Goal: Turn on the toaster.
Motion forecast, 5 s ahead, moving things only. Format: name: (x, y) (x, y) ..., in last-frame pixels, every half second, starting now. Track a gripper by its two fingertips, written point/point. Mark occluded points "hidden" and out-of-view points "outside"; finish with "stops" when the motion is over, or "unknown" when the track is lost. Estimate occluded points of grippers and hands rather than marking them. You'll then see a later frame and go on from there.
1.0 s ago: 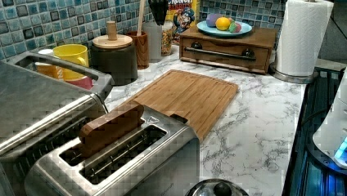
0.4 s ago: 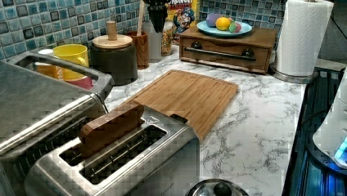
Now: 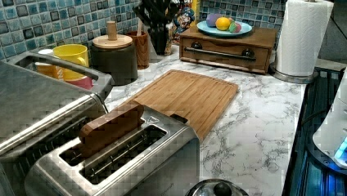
brown bread slice: (112, 133) (112, 133) (112, 133) (112, 133) (112, 133) (112, 133) (112, 135) (113, 144) (112, 152) stops
black robot gripper: (159, 55)/(163, 54) (173, 79)/(177, 78) (183, 89)/(188, 89) (184, 90)/(189, 90) (182, 99)/(187, 98) (180, 107)/(185, 106) (182, 121)/(185, 120) (179, 131)/(183, 130) (174, 139)/(178, 138) stops

